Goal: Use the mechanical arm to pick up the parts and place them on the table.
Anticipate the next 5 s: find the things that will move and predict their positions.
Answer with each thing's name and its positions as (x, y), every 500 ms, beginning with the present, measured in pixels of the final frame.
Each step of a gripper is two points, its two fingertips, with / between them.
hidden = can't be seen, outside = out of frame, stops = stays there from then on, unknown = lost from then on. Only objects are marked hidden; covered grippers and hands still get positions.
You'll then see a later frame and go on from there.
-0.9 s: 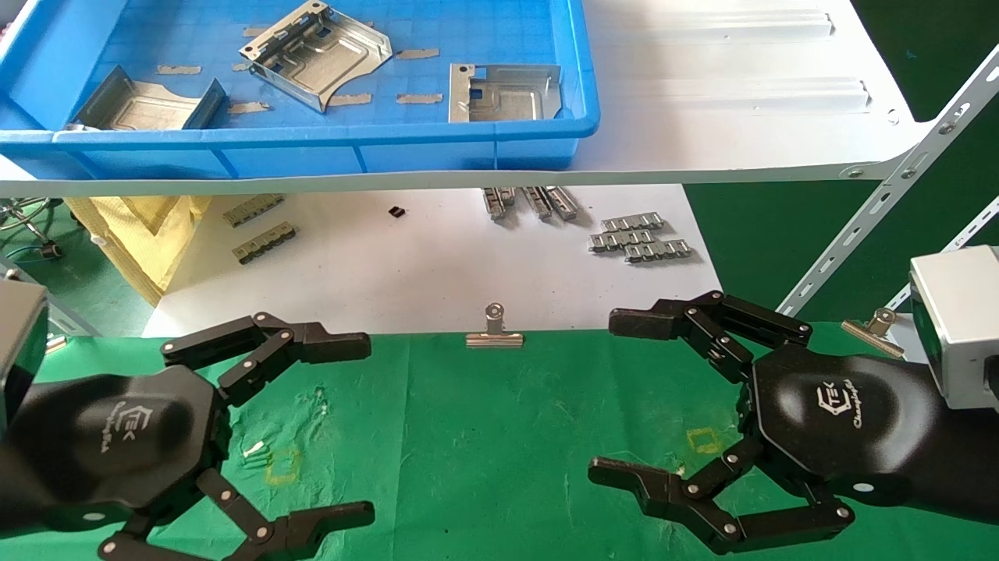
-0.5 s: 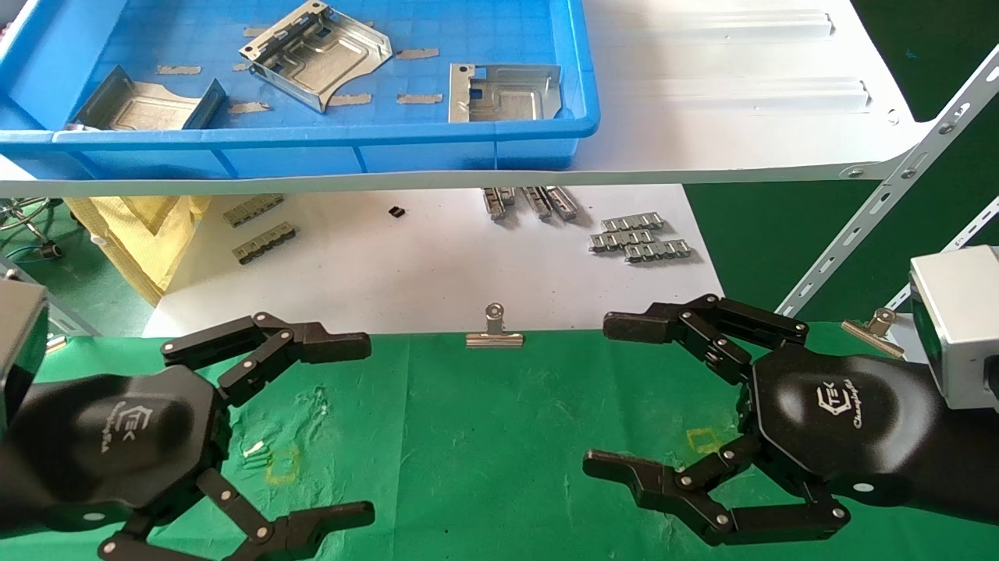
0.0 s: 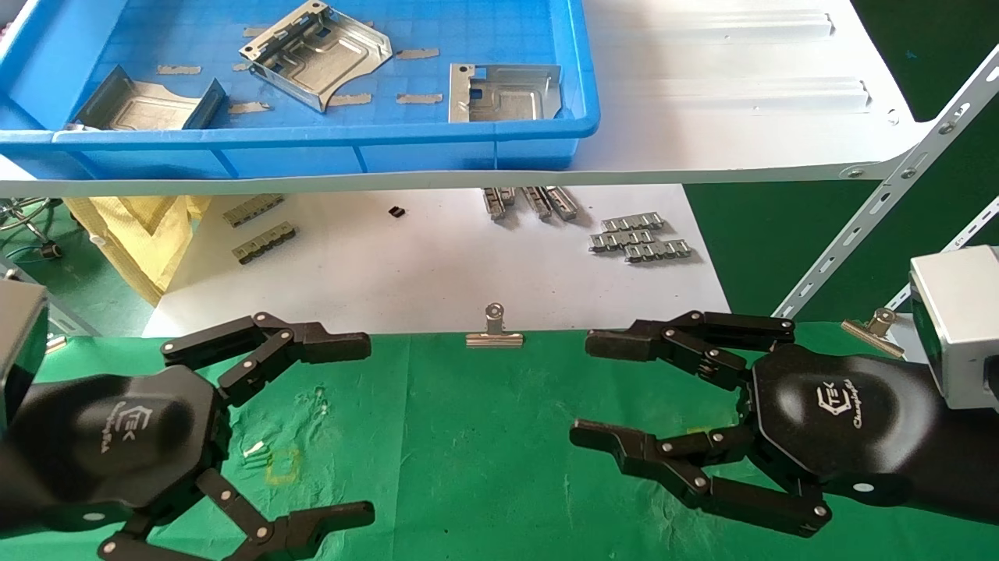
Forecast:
silver metal bracket: (317, 56) (317, 56) (317, 56) (317, 56) (317, 56) (317, 56) (317, 56) (303, 52) (316, 41) (322, 119) (289, 325)
robot's left gripper: (390, 499)/(384, 360) (390, 499)/(384, 360) (390, 498)/(385, 358) (411, 266)/(383, 164) (365, 12)/outside (337, 22)/outside (321, 29)/outside (298, 28)/(273, 12) outside (348, 36)/(342, 23) (318, 275)/(317, 261)
robot's right gripper: (664, 418)/(666, 337) (654, 390)/(655, 358) (653, 377)/(653, 370) stops

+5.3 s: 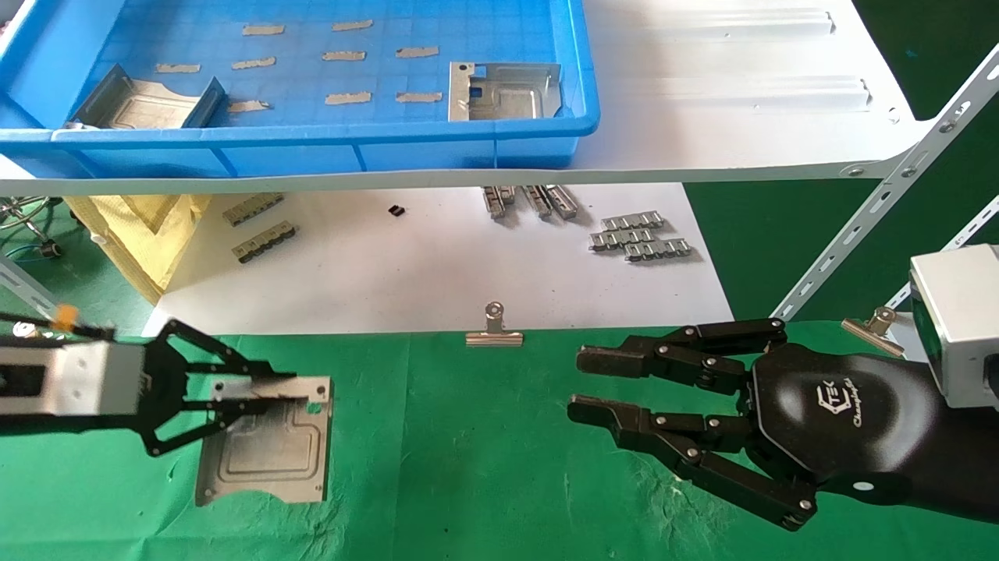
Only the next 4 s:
silver metal bracket: (267, 441) (278, 460) (283, 452) stops
robot's left gripper: (309, 366)/(309, 354) (311, 411)/(312, 401) (311, 404)/(312, 386) (321, 390)/(312, 348) (329, 397)/(314, 332) (349, 397)/(332, 318) (365, 408)/(350, 316) (381, 451)/(371, 335) (390, 510)/(386, 366)
robot's right gripper: (653, 385)/(654, 363) (661, 410)/(662, 342) (675, 434)/(675, 328) (680, 441)/(680, 324) stops

